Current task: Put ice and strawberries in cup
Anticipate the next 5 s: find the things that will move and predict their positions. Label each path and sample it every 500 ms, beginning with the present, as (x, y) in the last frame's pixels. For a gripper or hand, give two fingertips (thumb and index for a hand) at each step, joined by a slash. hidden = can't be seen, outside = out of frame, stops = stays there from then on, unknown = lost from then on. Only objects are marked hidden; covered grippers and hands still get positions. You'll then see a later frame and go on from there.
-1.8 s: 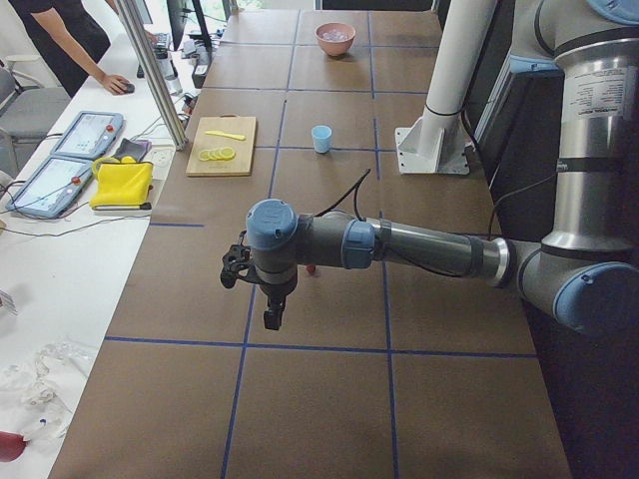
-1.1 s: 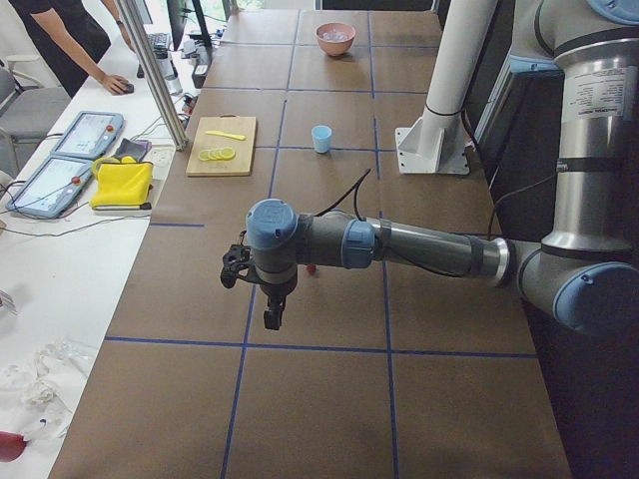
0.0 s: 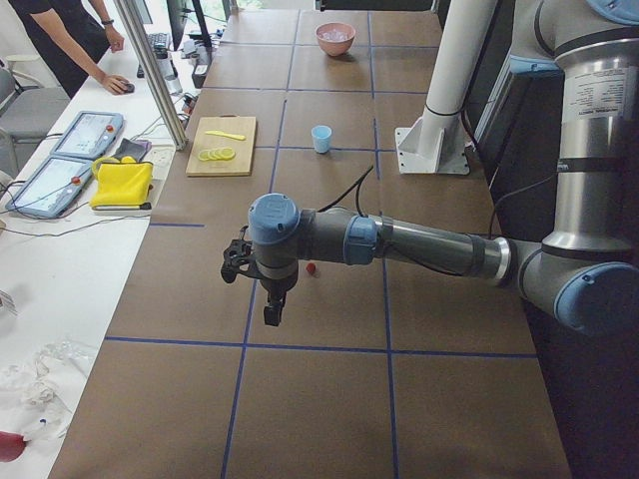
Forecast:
human hand on the left: (122, 93)/(130, 91) (122, 93)/(130, 91) (122, 93)/(130, 91) (122, 93)/(130, 91) (122, 93)/(130, 91) (122, 93)/(130, 91) (115, 91)/(123, 89) (102, 86)/(111, 87) (92, 78)/(101, 80) (89, 63)/(98, 66) (88, 50)/(96, 52)
human hand on the right: (112, 49)/(117, 51) (112, 49)/(117, 51) (112, 50)/(118, 51) (116, 49)/(122, 50) (131, 46)/(138, 46) (146, 43)/(155, 43) (144, 35)/(152, 36) (124, 24)/(131, 26) (110, 16)/(116, 19) outside outside
robot's right gripper: (323, 10)/(319, 1) (325, 19)/(321, 10) (328, 24)/(323, 16) (329, 30)/(324, 23) (329, 33)/(324, 27) (329, 35)/(324, 29) (329, 36)/(325, 30) (330, 36)/(325, 30) (330, 36)/(326, 32) (328, 35)/(327, 33) (325, 26)/(323, 24)

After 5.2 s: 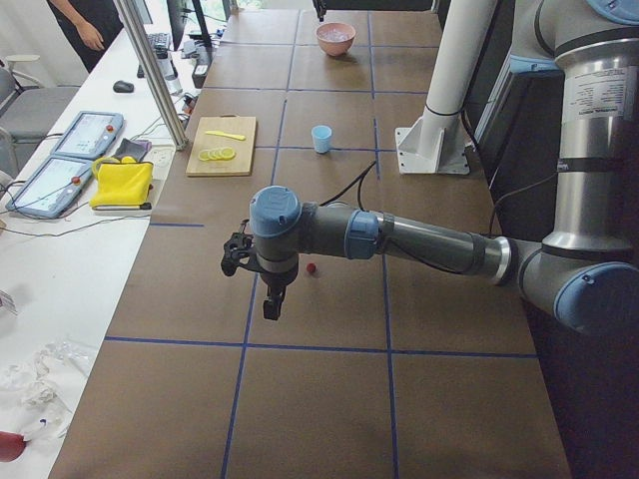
clear ice cube: (321, 22) (310, 22) (303, 44) (309, 75) (318, 109) (321, 124) (321, 127) hidden hidden hidden hidden
human hand on the left: (95, 48)/(103, 50) (88, 50)/(95, 53) (68, 44)/(72, 46) (57, 30)/(61, 33) (48, 14)/(53, 18) (46, 10)/(52, 14) (50, 13)/(56, 18) (51, 9)/(58, 11) outside outside outside
robot's right gripper: (322, 20)/(320, 18) (311, 20)/(309, 17) (302, 42)/(301, 40) (315, 81)/(315, 79) (323, 113)/(322, 110) (319, 124)/(318, 121) (320, 125)/(319, 122) (322, 128)/(320, 119) (320, 125)/(319, 112) (312, 89)/(312, 79) (316, 47)/(314, 38)

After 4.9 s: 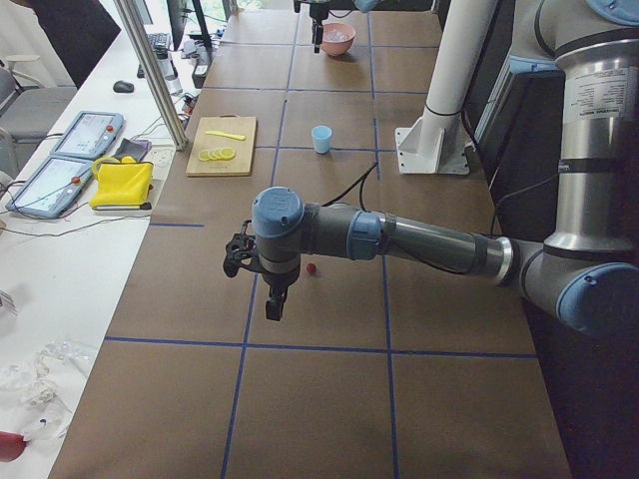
robot's right gripper: (316, 51)/(314, 42) (326, 20)/(322, 10) (338, 15)/(333, 6) (341, 21)/(336, 13) (344, 30)/(340, 23) (345, 33)/(341, 27) (346, 33)/(342, 28) stops

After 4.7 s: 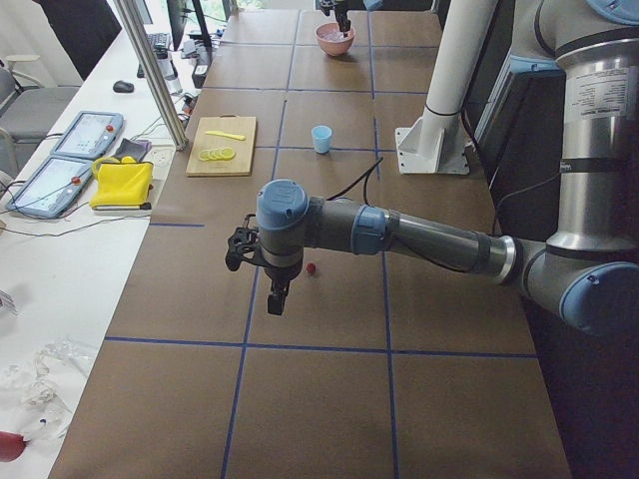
clear ice cube: (343, 38) (343, 38) (343, 38) (343, 38) (342, 39) (334, 49) (325, 60) (318, 73) (320, 98) (322, 123) hidden
robot's right gripper: (347, 36)/(343, 31) (345, 37)/(342, 32) (345, 37)/(342, 33) (345, 37)/(342, 33) (344, 35)/(342, 33) (339, 26)/(337, 23) (321, 37)/(320, 35) (319, 77)/(318, 74) (319, 115)/(319, 112) (321, 128)/(321, 125) (325, 131)/(325, 128)

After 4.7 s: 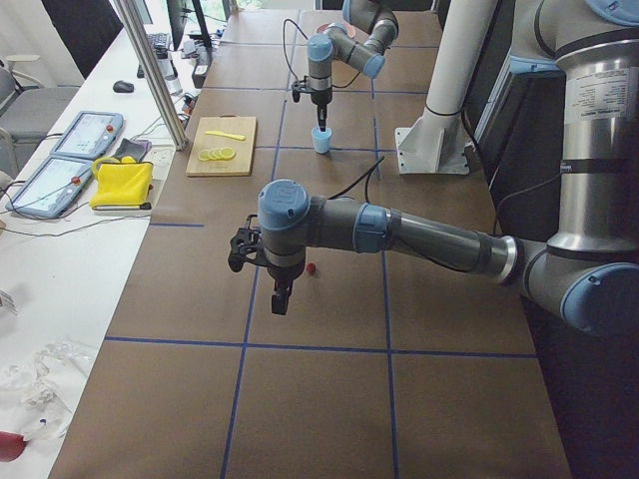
robot's left gripper: (283, 309)/(291, 274) (283, 309)/(291, 274) (283, 309)/(291, 274) (282, 308)/(291, 273) (282, 307)/(290, 272) (280, 304)/(289, 270) (279, 300)/(288, 266) (279, 297)/(289, 263) (280, 291)/(289, 257) stops
robot's right gripper: (323, 130)/(323, 126) (325, 131)/(325, 128) (325, 133)/(326, 124) (322, 129)/(322, 114) (317, 118)/(319, 104) (316, 72)/(317, 60) (322, 41)/(321, 30) (326, 27)/(327, 17) (329, 28)/(331, 19) stops

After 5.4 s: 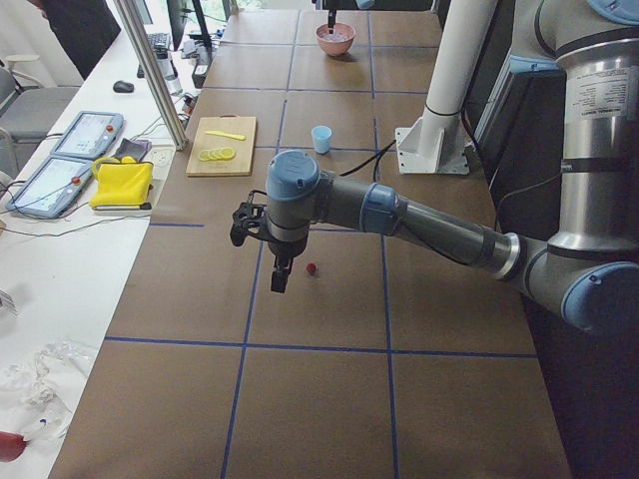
human hand on the left: (44, 13)/(47, 19) outside outside outside outside outside outside (78, 80)/(74, 86) outside outside outside
robot's left gripper: (280, 289)/(289, 255) (280, 289)/(289, 255) (280, 289)/(289, 255) (280, 289)/(289, 255) (280, 288)/(289, 254) (281, 288)/(289, 254) (281, 288)/(289, 254) (281, 285)/(290, 251) (284, 282)/(292, 248) (286, 284)/(293, 249) (296, 277)/(300, 245)
robot's right gripper: (332, 32)/(334, 23) (335, 32)/(336, 23) (336, 34)/(337, 27) (337, 35)/(338, 28) (338, 35)/(338, 29) (337, 35)/(337, 29) (337, 35)/(337, 29) (337, 35)/(337, 30) (335, 32)/(336, 29) (325, 21)/(326, 18) (309, 29)/(309, 27)

